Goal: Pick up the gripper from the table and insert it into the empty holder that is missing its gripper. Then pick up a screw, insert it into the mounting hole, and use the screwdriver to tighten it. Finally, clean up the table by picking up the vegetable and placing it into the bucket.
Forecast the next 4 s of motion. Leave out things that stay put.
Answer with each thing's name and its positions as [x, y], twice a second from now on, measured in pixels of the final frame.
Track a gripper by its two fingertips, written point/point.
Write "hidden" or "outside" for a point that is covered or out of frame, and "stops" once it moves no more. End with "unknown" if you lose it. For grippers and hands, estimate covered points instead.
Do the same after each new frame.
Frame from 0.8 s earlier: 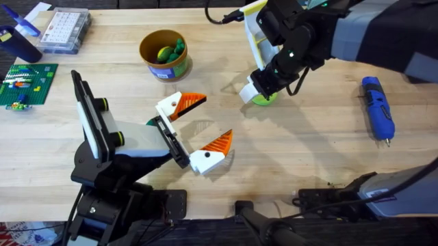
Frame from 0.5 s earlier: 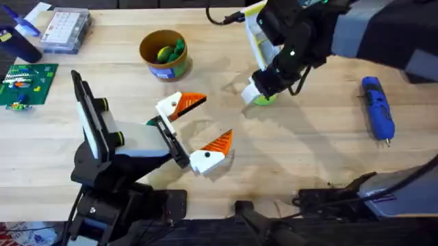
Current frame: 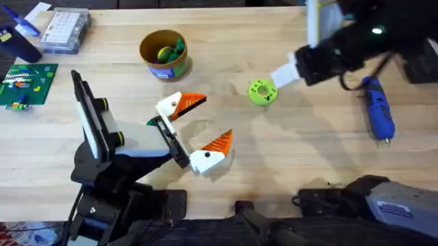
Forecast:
right gripper: [277, 87]/[272, 74] [269, 96]/[264, 84] [260, 104]/[256, 94] [260, 104]/[255, 95] [262, 103]/[257, 94] [263, 102]/[259, 94] stops

